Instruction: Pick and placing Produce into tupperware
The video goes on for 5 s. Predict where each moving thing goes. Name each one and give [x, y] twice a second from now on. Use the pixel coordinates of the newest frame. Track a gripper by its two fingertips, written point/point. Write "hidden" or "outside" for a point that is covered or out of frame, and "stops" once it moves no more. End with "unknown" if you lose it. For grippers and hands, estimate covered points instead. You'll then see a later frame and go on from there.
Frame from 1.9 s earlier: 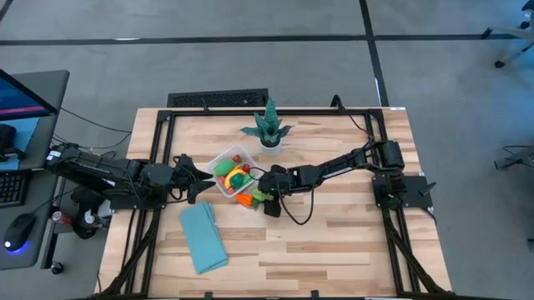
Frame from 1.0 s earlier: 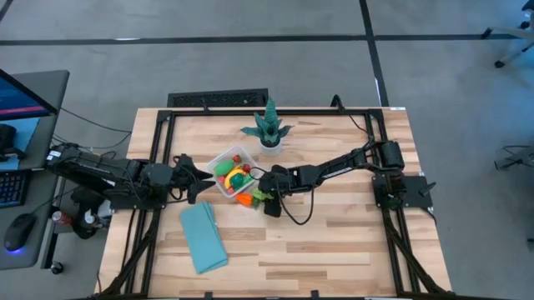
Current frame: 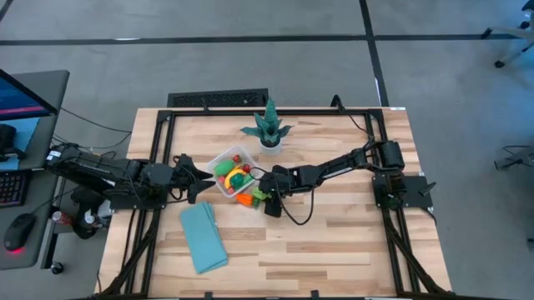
light green toy vegetable: [262, 194] [264, 192] [267, 190] [264, 181] [257, 174] [253, 167] [250, 165] [243, 173] [239, 168] [239, 164] [239, 163]
robot's right gripper: [264, 200]/[266, 190] [265, 200]/[267, 189] [270, 196]/[272, 185] [265, 188]/[267, 177] [257, 183]/[259, 172] [252, 174]/[255, 162] [252, 173]/[255, 161] [242, 182]/[246, 171] [238, 176]/[243, 166] [235, 170]/[240, 161] [236, 170]/[242, 162]

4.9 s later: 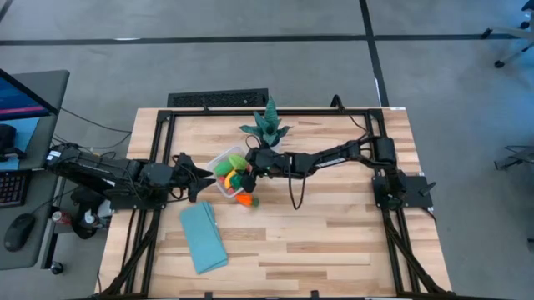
robot's left gripper: [214, 174]/[216, 180] [214, 174]/[216, 180] [214, 176]/[216, 182] [214, 176]/[216, 183] [214, 179]/[215, 186] [213, 188]/[213, 197] [213, 187]/[213, 196] stops
robot's right gripper: [236, 170]/[242, 161] [235, 173]/[241, 163] [235, 176]/[239, 165] [255, 204]/[256, 191] [253, 212]/[256, 199] [253, 210]/[257, 197] [252, 205]/[256, 192] [251, 202]/[255, 190] [248, 202]/[252, 189] [247, 204]/[252, 192] [245, 206]/[249, 194]

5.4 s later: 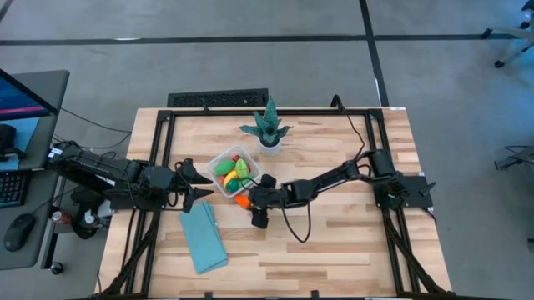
orange toy carrot: [245, 202] [245, 202] [245, 202] [245, 202] [243, 205] [238, 213] [234, 206] [234, 191] [235, 177] [235, 167] [229, 165]
robot's left gripper: [213, 183]/[214, 192] [213, 183]/[214, 191] [213, 183]/[214, 191] [213, 183]/[214, 191] [213, 183]/[214, 191] [213, 183]/[214, 191] [215, 181]/[216, 189] [216, 179]/[216, 187] [206, 172]/[205, 180] stops
robot's right gripper: [248, 208]/[251, 196] [250, 208]/[254, 196] [252, 208]/[255, 197] [253, 206]/[255, 199] [253, 208]/[255, 201] [246, 217]/[248, 210] [243, 211]/[244, 204] [241, 197]/[242, 190] [244, 178]/[246, 171] [244, 172]/[246, 165] [236, 169]/[239, 162]

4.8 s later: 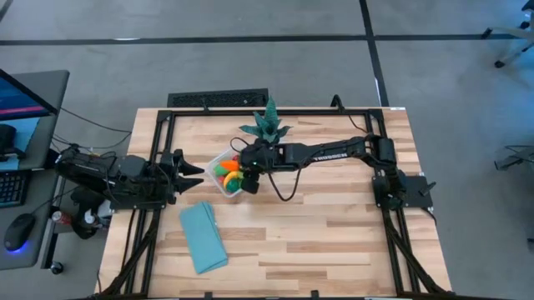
orange toy carrot: [231, 166] [225, 163] [223, 165] [223, 165] [223, 167] [224, 175] stops
robot's right gripper: [242, 171]/[244, 164] [235, 169]/[237, 161] [231, 170]/[234, 163] [232, 171]/[235, 164] [232, 170]/[235, 163] [233, 172]/[237, 162] [234, 175]/[239, 165] [236, 179]/[240, 167] [252, 169]/[256, 157] [271, 174]/[272, 160] [297, 171]/[298, 157]

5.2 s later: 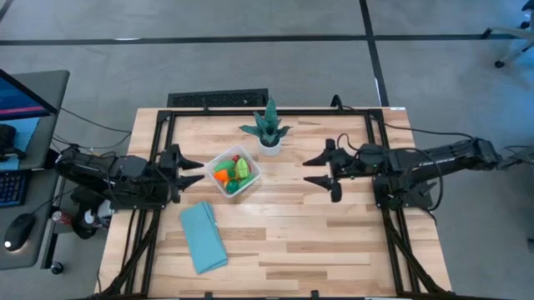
robot's left gripper: [205, 166]/[205, 176] [201, 160]/[202, 171] [192, 154]/[193, 165] [196, 166]/[196, 177] [194, 163]/[193, 175] [194, 161]/[194, 173] [196, 161]/[195, 172] stops
robot's right gripper: [303, 177]/[302, 163] [307, 182]/[305, 169] [313, 180]/[312, 168] [320, 176]/[318, 164] [320, 169]/[319, 157] [320, 166]/[318, 154] [324, 169]/[322, 158] [325, 173]/[323, 162] [326, 177]/[324, 166] [335, 176]/[332, 165] [337, 175]/[335, 165]

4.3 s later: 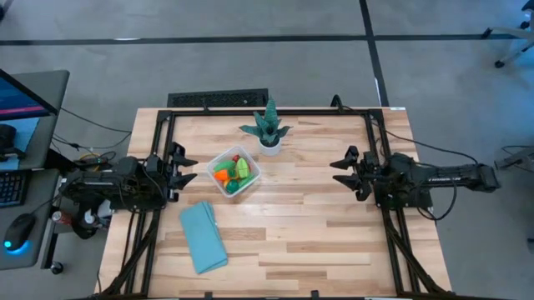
robot's left gripper: [199, 163]/[198, 174] [199, 163]/[198, 174] [199, 164]/[197, 175] [199, 164]/[198, 175] [200, 161]/[199, 172] [201, 163]/[200, 174] [207, 172]/[206, 183] [203, 169]/[203, 180] [208, 177]/[207, 188] stops
robot's right gripper: [331, 176]/[329, 165] [337, 176]/[335, 165] [337, 181]/[334, 171] [336, 187]/[333, 176] [333, 188]/[332, 175] stops

